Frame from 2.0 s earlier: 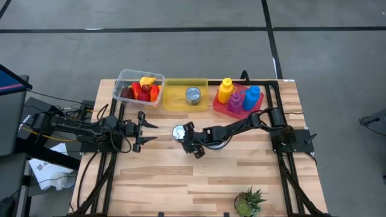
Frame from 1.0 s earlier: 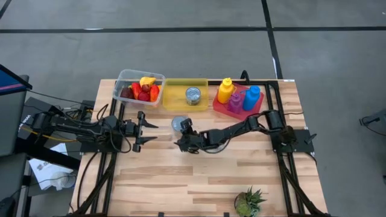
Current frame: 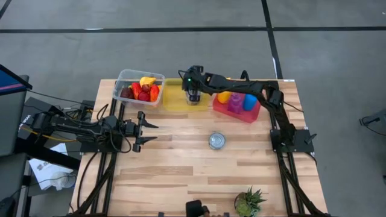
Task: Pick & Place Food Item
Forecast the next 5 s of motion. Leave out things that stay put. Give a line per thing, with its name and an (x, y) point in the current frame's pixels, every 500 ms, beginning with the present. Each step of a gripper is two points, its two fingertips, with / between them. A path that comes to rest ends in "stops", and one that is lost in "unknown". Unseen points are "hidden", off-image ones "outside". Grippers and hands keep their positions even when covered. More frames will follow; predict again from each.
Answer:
short silver can: (192, 95) (186, 94) (179, 93) (179, 96) (179, 98) (179, 101) (179, 103) stops
robot's left gripper: (158, 128)/(157, 137) (158, 128)/(157, 137) (158, 128)/(157, 137) (158, 128)/(157, 137) (158, 128)/(157, 137) (159, 129)/(158, 138) (159, 129)/(158, 137) (158, 129)/(156, 139) (153, 133)/(150, 143) (155, 135)/(153, 144) (156, 134)/(154, 143)
robot's right gripper: (190, 82)/(190, 82) (192, 86)/(192, 86) (181, 99)/(181, 99) (178, 100)/(178, 100) (179, 103)/(179, 103) (180, 104)/(179, 102) (180, 116)/(178, 108) (174, 162)/(171, 154) (159, 179)/(157, 171) (197, 158)/(197, 151) (217, 152)/(216, 146)

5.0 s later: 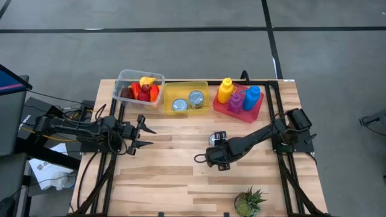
short silver can: (217, 141) (210, 141) (203, 141) (197, 138) (193, 133) (192, 132) (192, 131) (191, 130) (185, 112) (180, 95) hidden
robot's right gripper: (217, 152)/(216, 146) (218, 145)/(218, 143) (214, 148)/(214, 148) (195, 132)/(195, 132) (192, 144)/(192, 144) (193, 146)/(190, 138) (195, 138)/(195, 135) (195, 139)/(195, 138) (184, 117)/(184, 117) (178, 104)/(178, 104) (178, 107)/(178, 107)

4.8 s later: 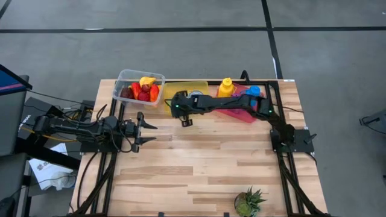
robot's left gripper: (157, 129)/(156, 138) (157, 129)/(156, 138) (156, 130)/(155, 139) (156, 132)/(154, 141) (155, 128)/(154, 137) (154, 133)/(151, 142) (152, 132)/(149, 141) (151, 133)/(148, 142) (150, 134)/(147, 142) (151, 132)/(149, 141) (152, 132)/(149, 140)
robot's right gripper: (178, 108)/(178, 108) (176, 107)/(176, 106) (150, 119)/(150, 118) (160, 132)/(160, 131) (164, 131)/(163, 131) (167, 139)/(166, 138) (218, 118)/(218, 118) (227, 142)/(227, 141) (233, 143)/(233, 143) (234, 146)/(234, 146) (247, 145)/(247, 144)

